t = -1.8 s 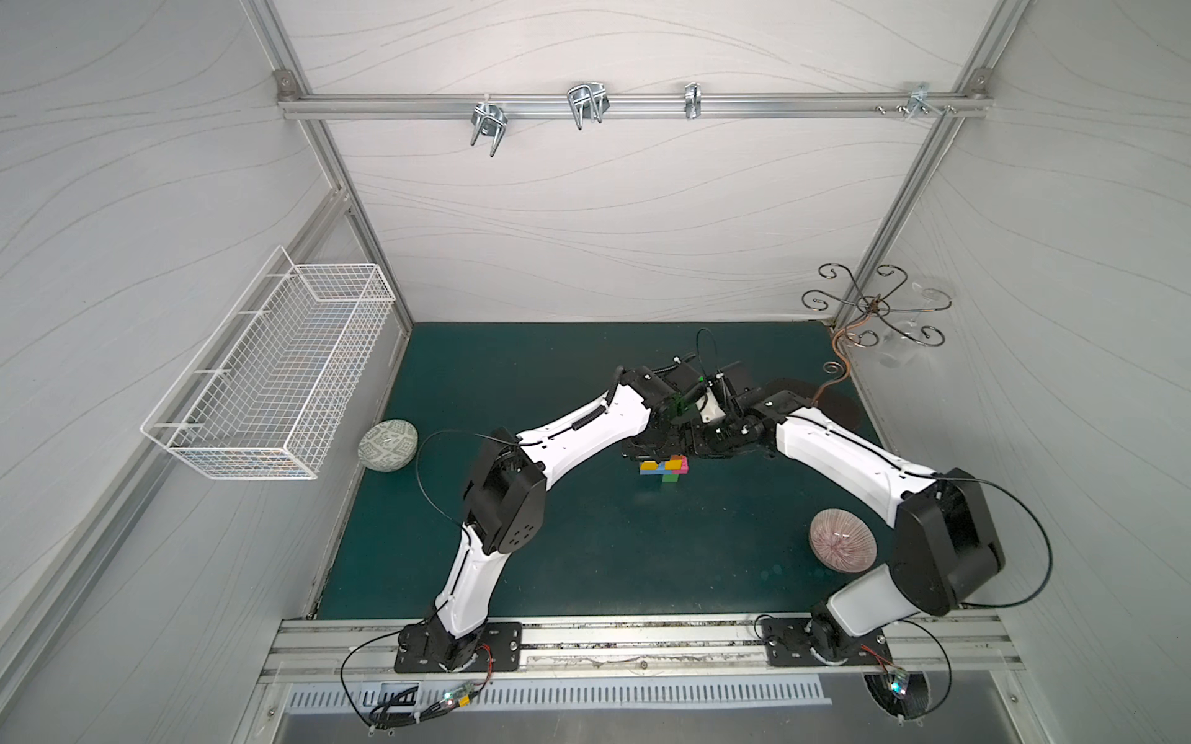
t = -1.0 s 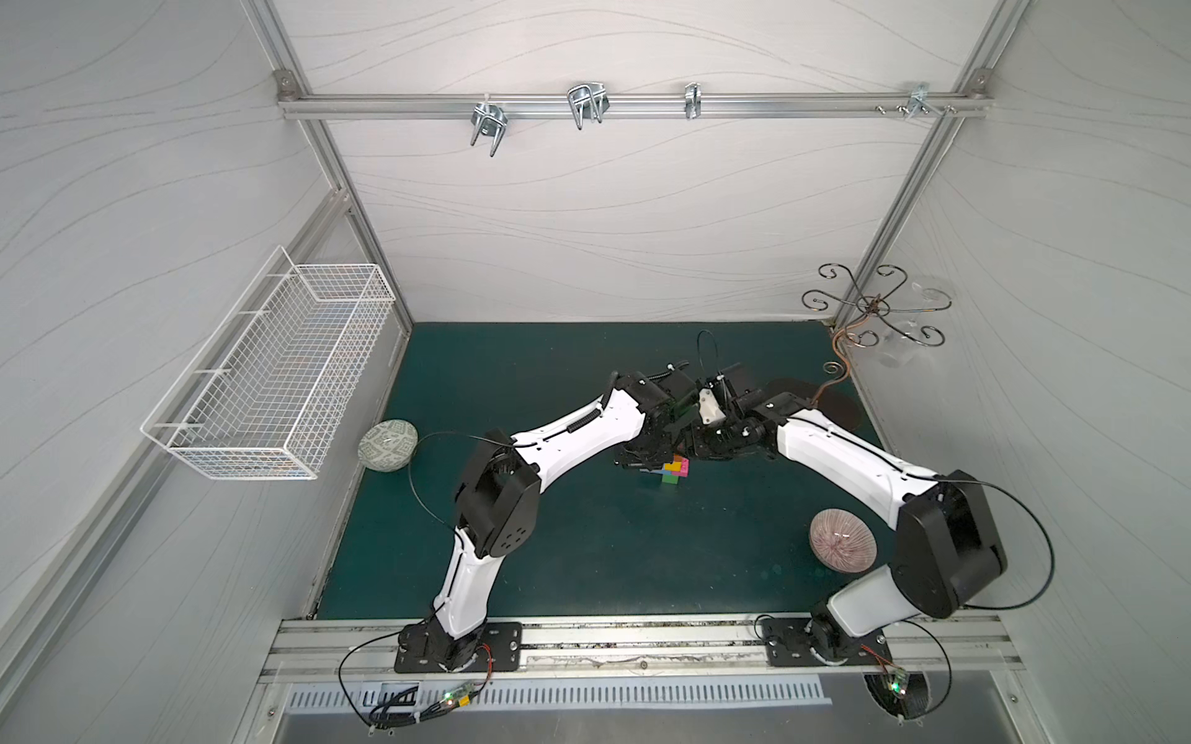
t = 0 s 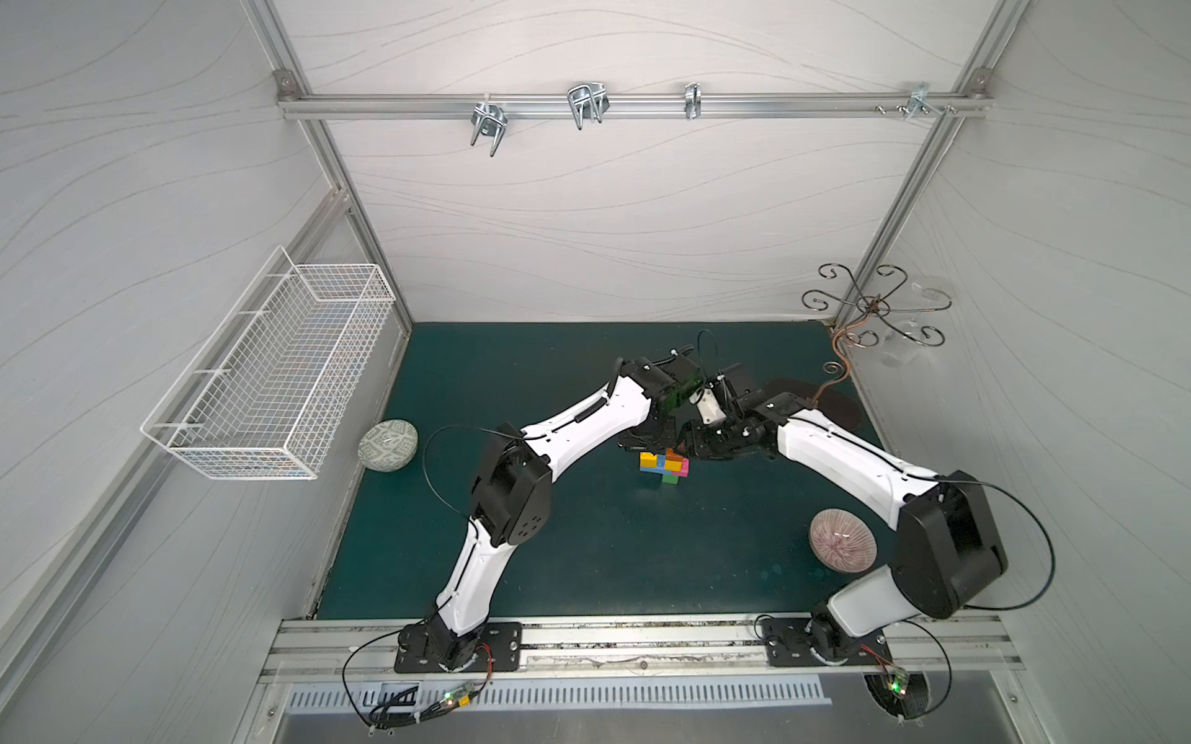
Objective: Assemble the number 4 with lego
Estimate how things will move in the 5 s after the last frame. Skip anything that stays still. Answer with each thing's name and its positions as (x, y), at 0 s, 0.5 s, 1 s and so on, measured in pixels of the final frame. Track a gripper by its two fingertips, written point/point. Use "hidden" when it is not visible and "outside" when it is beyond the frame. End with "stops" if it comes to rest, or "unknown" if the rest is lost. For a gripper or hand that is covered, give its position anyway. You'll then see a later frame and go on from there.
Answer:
left gripper: (638, 452)/(659, 452) (638, 450)/(659, 450) (638, 450)/(659, 450) (638, 449)/(659, 450) (638, 448)/(659, 450) (638, 447)/(659, 447) (640, 458)/(657, 458) (639, 455)/(656, 456) (633, 445)/(653, 446) (611, 441)/(631, 442) (602, 441)/(620, 443)

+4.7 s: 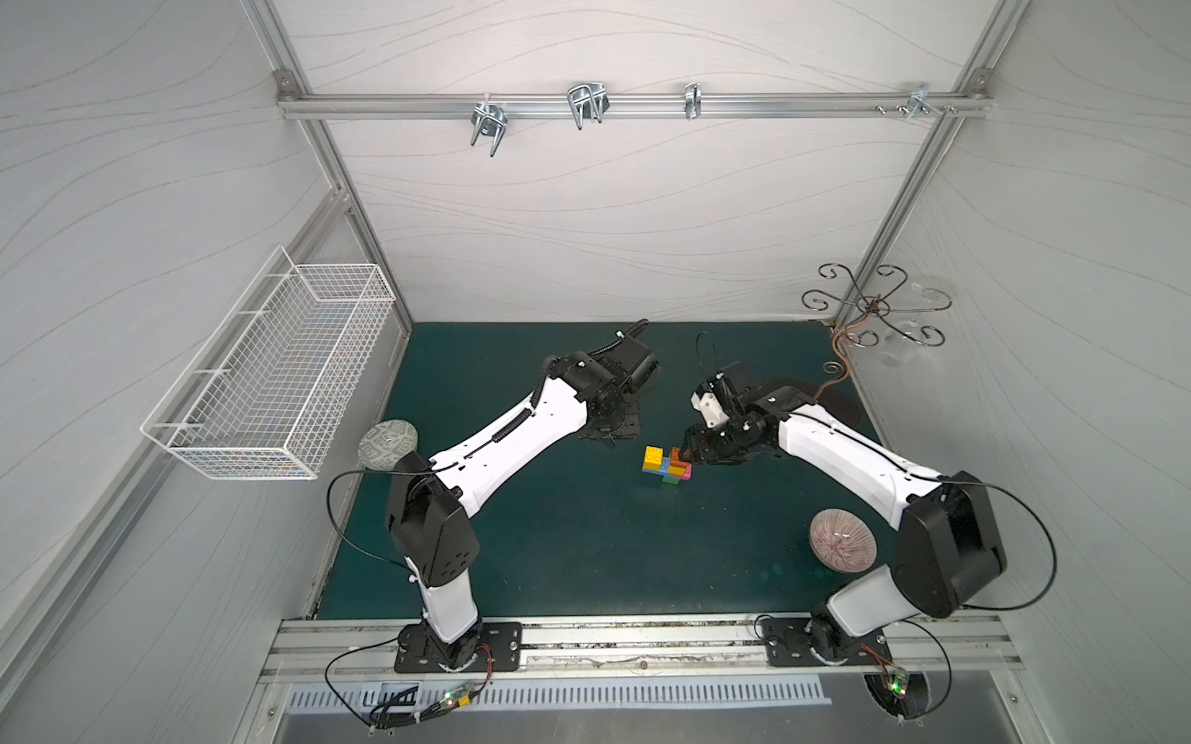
yellow lego brick: (653, 456) (655, 456) (643, 463) (630, 470) (625, 472) (624, 472) (623, 468) (620, 452) stops
multicolored lego assembly: (670, 467) (672, 465) (661, 467) (650, 468) (645, 469) (644, 469) (642, 465) (640, 448) stops
left gripper: (603, 439)/(622, 441) (601, 443)/(620, 445) (587, 450)/(606, 452) (573, 457)/(592, 458) (560, 464)/(579, 466) (548, 473)/(566, 475) (544, 472)/(563, 474) (539, 471)/(558, 472) (533, 468)/(551, 470) (521, 453)/(532, 460) (508, 438)/(514, 450)
right gripper: (681, 459)/(685, 448) (685, 458)/(685, 446) (676, 459)/(674, 448) (668, 461)/(663, 450) (658, 468)/(653, 456) (648, 479)/(642, 467) (646, 478)/(642, 465) (653, 455)/(645, 443) (673, 450)/(664, 438) (705, 451)/(699, 436) (737, 452)/(734, 433)

